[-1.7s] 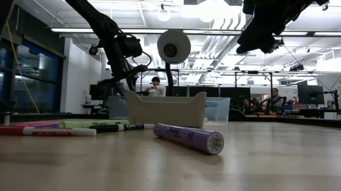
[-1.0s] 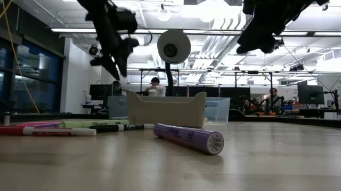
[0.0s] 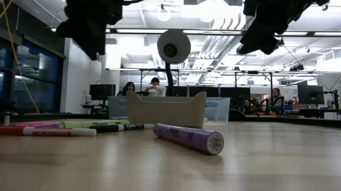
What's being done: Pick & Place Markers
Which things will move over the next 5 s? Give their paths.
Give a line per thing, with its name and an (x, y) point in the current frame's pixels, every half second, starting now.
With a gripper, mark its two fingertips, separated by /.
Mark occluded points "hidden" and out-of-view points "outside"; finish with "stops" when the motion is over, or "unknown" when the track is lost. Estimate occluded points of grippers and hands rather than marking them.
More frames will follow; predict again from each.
pink highlighter: (38, 125) (38, 125) (38, 125) (38, 125) (38, 125) (38, 125) (47, 117) (69, 96) (98, 69) (133, 37) (168, 5)
robot's left gripper: (95, 60)/(102, 55) (58, 79)/(68, 74) (31, 96)/(43, 95) (25, 117)/(36, 118) (29, 130)/(39, 133) (35, 131)/(39, 132) (40, 128)/(44, 128) (56, 105)/(59, 104) (117, 56)/(119, 54) (161, 17)/(162, 13) (169, 13)/(170, 10)
robot's right gripper: (240, 44)/(239, 53) (251, 48)/(248, 58) (262, 67)/(259, 77) (264, 70)/(261, 81) (261, 67)/(258, 78) (261, 66)/(258, 78) (262, 65)/(259, 77) (260, 63)/(256, 75) (238, 38)/(235, 52) (221, 7)/(218, 22) outside/(201, 7)

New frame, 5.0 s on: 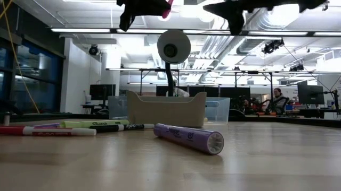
pink highlighter: (168, 5) (168, 6) (168, 6) (168, 6) (168, 6) (168, 6) (168, 6) (168, 7) (168, 10) (170, 16) (187, 36)
robot's left gripper: (169, 13)/(170, 10) (168, 13)/(170, 10) (169, 13)/(170, 9) (169, 12)/(170, 8) (169, 11)/(171, 7) (169, 10)/(171, 7) (169, 10)/(171, 6) (169, 11)/(170, 7) (169, 12)/(170, 8) (166, 17)/(169, 5) (131, 23)/(135, 14)
robot's right gripper: outside/(201, 7) outside/(177, 7) outside/(169, 7) outside/(169, 4) outside/(169, 2) outside outside outside/(163, 1) outside/(165, 2) (166, 5)/(166, 8) (176, 26)/(176, 29)

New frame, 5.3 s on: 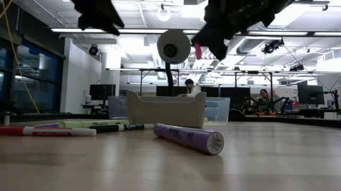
pink highlighter: (198, 49) (204, 71) (210, 92) (208, 110) (202, 119) hidden hidden hidden hidden hidden hidden
robot's left gripper: (120, 34)/(124, 27) (110, 58)/(114, 51) (114, 59)/(116, 51) (115, 57)/(116, 49) (115, 57)/(115, 48) (114, 55)/(113, 46) (113, 53)/(112, 42) (111, 49)/(111, 36) (102, 40)/(100, 24) (78, 27)/(70, 6) (58, 22)/outside
robot's right gripper: (190, 41)/(190, 43) (200, 66)/(201, 67) (205, 88)/(207, 89) (205, 96)/(207, 97) (204, 96)/(207, 98) (204, 75)/(206, 77) (198, 52)/(199, 56) (213, 38)/(213, 42) (229, 38)/(228, 49) (191, 48)/(196, 67) (156, 83)/(177, 95)

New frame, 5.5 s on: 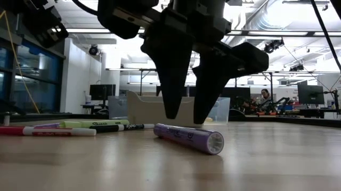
thick lavender marker: (189, 138) (193, 138) (206, 131) (199, 67) (195, 23) (184, 47) (179, 54) (175, 61) (171, 71) (171, 86) (171, 97)
robot's left gripper: (57, 22)/outside (54, 28)/(37, 5) (54, 27)/(37, 4) (56, 26)/(39, 3) (68, 13)/outside (82, 18)/outside (104, 17)/outside (109, 20)/(110, 1) stops
robot's right gripper: (177, 119)/(200, 124) (208, 165)/(227, 165) (218, 166)/(228, 166) (207, 71)/(216, 76) (201, 28)/(206, 32) (195, 52)/(199, 54) (211, 68)/(211, 68) (205, 74)/(204, 75) (179, 81)/(178, 82) (180, 99)/(179, 99) (182, 102)/(181, 102)

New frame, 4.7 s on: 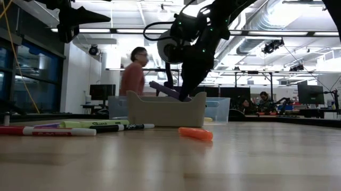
thick lavender marker: (170, 92) (172, 101) hidden hidden hidden hidden hidden hidden hidden hidden hidden
yellow Sharpie highlighter: (94, 124) (94, 124) (94, 124) (94, 124) (94, 124) (94, 124) (94, 124) (94, 124) (94, 124) (93, 124) (87, 124)
robot's left gripper: (110, 18)/outside (110, 19)/(111, 1) (110, 19)/(111, 1) (110, 19)/(111, 1) (104, 31)/(105, 14) (102, 56)/(105, 40) (100, 68)/(105, 53) (100, 81)/(106, 72) (98, 104)/(106, 102) (97, 120)/(105, 122) (93, 129)/(102, 131)
robot's right gripper: (180, 99)/(179, 99) (182, 107)/(182, 107) (181, 108)/(181, 108) (180, 89)/(180, 91) (191, 55)/(191, 59) (211, 38)/(209, 43) (238, 45)/(235, 53) (256, 51)/(253, 59) (254, 51)/(252, 58) (253, 49)/(251, 56) (254, 48)/(252, 56)

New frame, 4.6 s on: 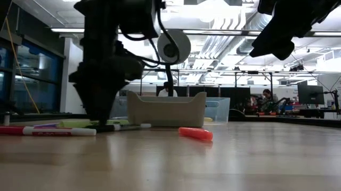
yellow Sharpie highlighter: (93, 124) (85, 124) (86, 124) (84, 124) (83, 124) (83, 124) (79, 124) (78, 124) (97, 107) (134, 72) (159, 55)
black Expo marker: (118, 127) (116, 127) (119, 128) (123, 128) (126, 129) stops
robot's left gripper: (95, 122)/(103, 123) (93, 129)/(101, 132) (96, 119)/(103, 121) (101, 112)/(107, 114) (107, 114)/(113, 117) (107, 116)/(113, 118) (90, 134)/(95, 136) (88, 136)/(90, 137) (111, 119)/(112, 119) (149, 67)/(151, 66) (170, 55)/(172, 53)

